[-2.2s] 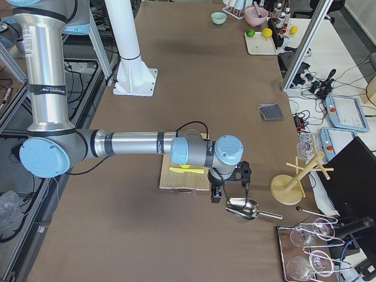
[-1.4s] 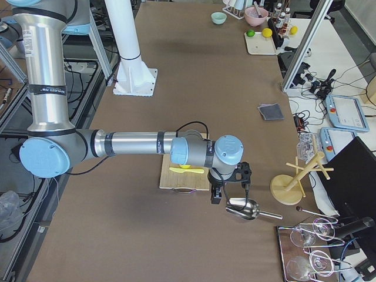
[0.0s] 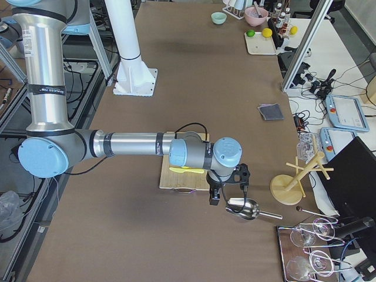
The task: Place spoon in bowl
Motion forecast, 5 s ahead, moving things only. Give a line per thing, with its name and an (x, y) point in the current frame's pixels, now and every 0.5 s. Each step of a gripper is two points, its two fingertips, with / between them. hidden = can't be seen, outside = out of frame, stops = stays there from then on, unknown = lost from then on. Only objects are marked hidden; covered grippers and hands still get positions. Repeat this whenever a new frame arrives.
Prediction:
robot's left gripper: outside outside outside outside outside/(213, 0) outside/(217, 2) outside/(222, 4) (217, 3)/(218, 8) (215, 12)/(215, 16) (214, 15)/(213, 19) (212, 17)/(213, 19)
robot's right gripper: (212, 179)/(212, 200) (212, 179)/(212, 200) (212, 179)/(212, 200) (212, 179)/(212, 200) (223, 166)/(225, 187) (235, 150)/(240, 168) (234, 142)/(238, 159) (234, 139)/(236, 156) stops

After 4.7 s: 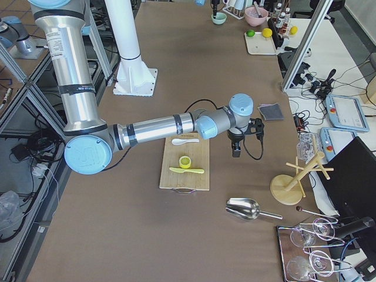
mint green bowl: (219, 18) (216, 20) (225, 19) (235, 21) (237, 34) (226, 52) (215, 71) (210, 78) stops
robot's left gripper: (213, 15)/(213, 20) (214, 18)/(214, 18) (222, 15)/(222, 15) (232, 22)/(232, 22) (230, 42)/(230, 42) (221, 58)/(221, 59) (209, 71)/(209, 71) (204, 76)/(205, 76) (205, 72)/(207, 76) (207, 68)/(210, 74) (208, 68)/(210, 73)
robot's right gripper: (233, 138)/(235, 155) (232, 139)/(234, 156) (231, 137)/(233, 154) (224, 132)/(225, 148) (211, 128)/(211, 143) (201, 129)/(202, 143) (196, 130)/(197, 143) (194, 131)/(195, 144) (192, 131)/(194, 145) (192, 134)/(193, 145) (191, 137)/(192, 146)

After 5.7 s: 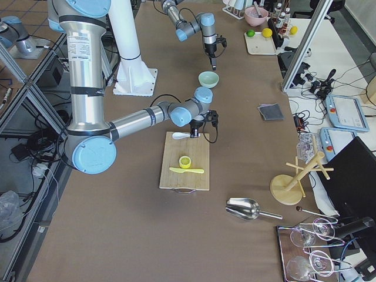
white spoon: (185, 136) (196, 121) (205, 106) (214, 90) (221, 77) (219, 73) (216, 75) (214, 77) (214, 78) (214, 79) hidden
robot's left gripper: (211, 65)/(213, 71) (220, 52)/(221, 57) (224, 43)/(224, 48) (227, 32)/(226, 38) (226, 25)/(223, 32) (225, 24)/(222, 31) (224, 25)/(222, 31) (225, 26)/(222, 32) (225, 26)/(223, 33) (225, 24)/(223, 30) (226, 11)/(223, 16)
robot's right gripper: (192, 135)/(192, 137) (199, 122)/(199, 125) (214, 102)/(214, 105) (225, 84)/(226, 86) (227, 72)/(228, 74) (225, 70)/(225, 72) (222, 73)/(222, 75) (218, 75)/(219, 77) (218, 70)/(219, 76) (222, 62)/(223, 73) (223, 82)/(226, 94)

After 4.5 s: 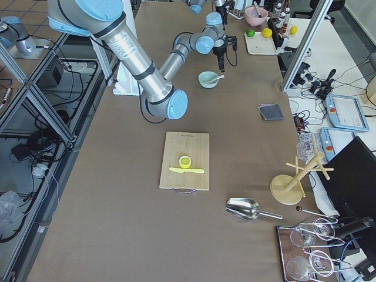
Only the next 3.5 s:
robot's left gripper: (225, 25)/(223, 31) (226, 12)/(223, 18) outside/(223, 3) outside stops
robot's right gripper: (222, 62)/(223, 72) (223, 80)/(226, 91) (224, 122)/(229, 137) (215, 155)/(219, 173) (206, 173)/(209, 193) (197, 182)/(200, 203) stops

